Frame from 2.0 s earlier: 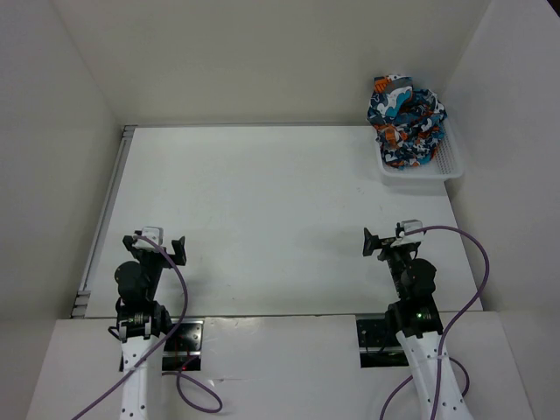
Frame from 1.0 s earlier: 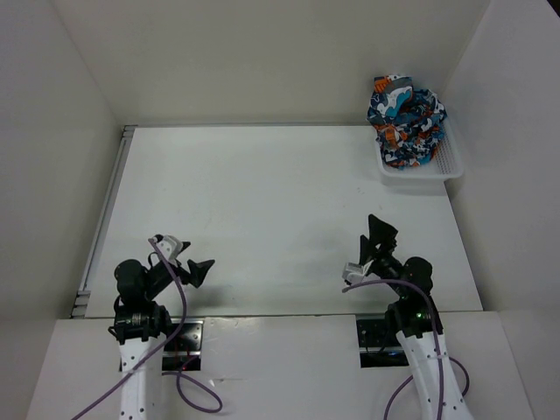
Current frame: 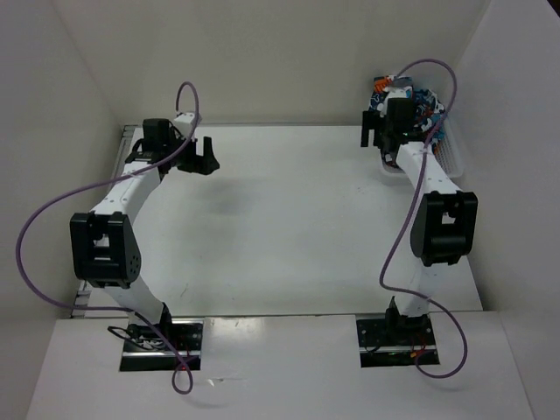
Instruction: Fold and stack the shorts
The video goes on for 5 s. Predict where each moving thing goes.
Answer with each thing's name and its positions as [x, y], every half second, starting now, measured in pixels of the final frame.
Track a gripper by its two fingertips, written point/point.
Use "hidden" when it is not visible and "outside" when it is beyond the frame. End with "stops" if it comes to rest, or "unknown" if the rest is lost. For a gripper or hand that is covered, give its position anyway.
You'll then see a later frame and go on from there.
blue and orange patterned shorts: [406, 123] [406, 123] [403, 124] [391, 122] [345, 134] [263, 194] [260, 199] [263, 197] stops
robot's left gripper: [196, 159]/[218, 165] [217, 168]/[237, 175] [214, 168]/[235, 175] [201, 160]/[225, 170] [163, 147]/[192, 157] [161, 167]/[190, 174] [152, 199]/[179, 199] [149, 201]/[176, 200] [152, 204]/[178, 203] [166, 207]/[171, 207] [170, 208]/[170, 208]
robot's right gripper: [367, 139]/[394, 138] [383, 134]/[402, 140] [392, 130]/[392, 130] [419, 57]/[419, 57] [330, 48]/[330, 48] [238, 158]/[259, 141] [282, 220]/[290, 199] [268, 258]/[268, 238] [268, 264]/[269, 247] [268, 254]/[268, 253] [268, 247]/[268, 247]

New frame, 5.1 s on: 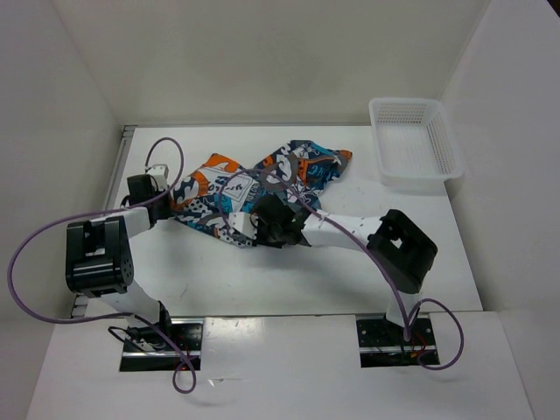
blue and orange patterned shorts: [262, 194] [241, 161] [215, 145] [224, 189] [240, 227] [248, 238] [248, 239] [248, 239] [248, 239] [248, 238] [241, 221]
robot's left gripper: [169, 208]/[169, 208] [133, 145]/[133, 145] [56, 110]/[56, 110] [95, 128]/[95, 128] [148, 175]/[176, 178] [158, 205]/[183, 207] [168, 217]/[189, 216] [174, 223]/[192, 222] [184, 219]/[188, 219] [185, 213]/[185, 213] [184, 207]/[184, 207]
robot's right gripper: [266, 239]/[266, 239] [262, 144]/[262, 144] [298, 53]/[298, 53] [290, 102]/[290, 102] [284, 167]/[284, 167] [287, 185]/[287, 185] [288, 190]/[288, 190] stops

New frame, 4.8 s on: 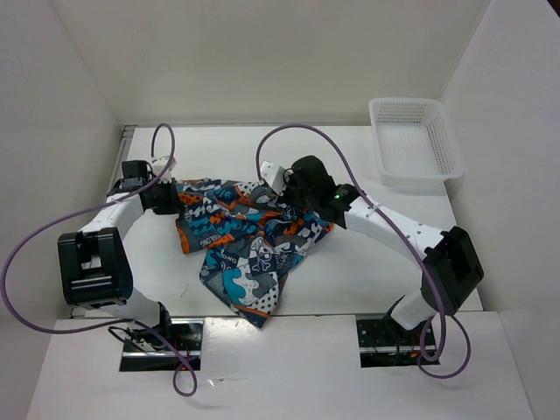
blue and orange patterned shorts: [248, 238] [232, 196] [222, 126] [247, 187] [247, 199] [247, 203] [247, 203] [247, 204] [244, 169] [252, 184] [257, 207]
robot's left gripper: [184, 209]/[184, 209] [174, 194]/[174, 194] [101, 90]/[101, 90] [176, 227]/[177, 227] [166, 244]/[181, 242] [167, 238]/[183, 234] [162, 241]/[180, 236] [174, 247]/[174, 247] [160, 185]/[160, 185] [161, 195]/[162, 195] [170, 245]/[187, 245]
robot's right gripper: [286, 193]/[286, 193] [282, 179]/[282, 179] [296, 48]/[296, 48] [308, 234]/[311, 218] [308, 214]/[315, 203] [314, 215]/[325, 210] [310, 231]/[324, 229] [316, 229]/[316, 229] [313, 154]/[313, 154] [327, 154]/[327, 154] [335, 230]/[335, 230]

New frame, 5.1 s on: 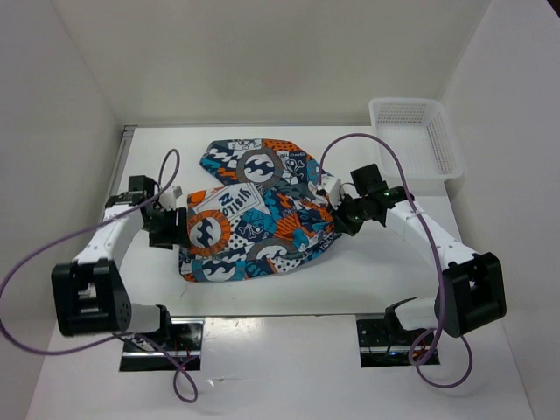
blue and orange patterned shorts: [257, 212] [258, 211] [258, 209] [246, 182] [229, 155] [222, 162] [235, 195] [245, 182] [251, 191] [253, 209] [250, 212]
robot's left gripper: [174, 247]/[190, 246] [185, 261]/[198, 259] [197, 262]/[197, 262] [165, 154]/[165, 154] [98, 128]/[98, 128] [44, 79]/[44, 79] [155, 95]/[155, 95] [175, 103]/[175, 103] [190, 196]/[190, 196] [194, 252]/[194, 252] [186, 240]/[194, 241]
robot's right gripper: [336, 229]/[336, 229] [336, 228]/[336, 228] [335, 226]/[335, 226] [320, 139]/[320, 139] [337, 91]/[337, 91] [366, 96]/[366, 96] [311, 104]/[311, 104] [307, 122]/[307, 122] [334, 160]/[334, 160] [332, 195]/[336, 192] [327, 176]/[335, 167]

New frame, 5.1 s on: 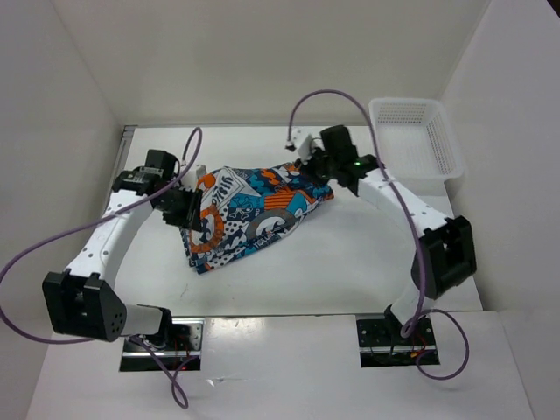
robot's left gripper: [193, 228]/[202, 230] [198, 263]/[206, 267] [194, 257]/[203, 260] [198, 245]/[209, 249] [201, 255]/[212, 260] [200, 255]/[212, 261] [200, 255]/[211, 260] [199, 249]/[212, 254] stops
robot's right gripper: [307, 177]/[310, 172] [299, 210]/[299, 210] [301, 224]/[301, 223] [312, 166]/[322, 164] [296, 165]/[296, 165] [293, 188]/[293, 188] [299, 166]/[299, 166] [322, 155]/[339, 156] [317, 225]/[335, 232] [302, 207]/[315, 213] [311, 203]/[311, 203]

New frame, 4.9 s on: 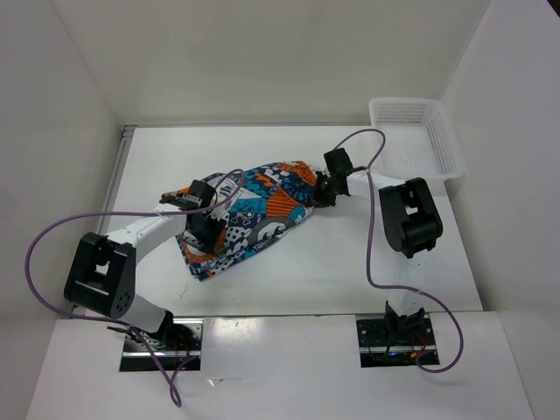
blue and orange patterned shorts: [240, 215] [262, 206] [277, 201] [277, 200] [275, 199] [272, 198] [271, 197] [271, 197] [280, 193] [286, 198] [279, 209]
robot's left gripper: [198, 246]/[212, 252] [195, 232]/[211, 239] [202, 199]/[219, 205] [205, 205]/[223, 210] [206, 216]/[223, 221] [207, 213]/[224, 219] [204, 213]/[222, 219] [203, 203]/[221, 209] [211, 180]/[230, 187] [222, 183]/[233, 187] [233, 186]/[233, 186]
robot's right gripper: [308, 206]/[308, 206] [324, 176]/[324, 176] [336, 175]/[336, 175] [343, 191]/[353, 191] [334, 180]/[353, 181] [333, 182]/[340, 181] [335, 180]/[337, 180] [336, 179]/[336, 179] [342, 159]/[342, 159] [342, 150]/[342, 150] [273, 195]/[273, 195]

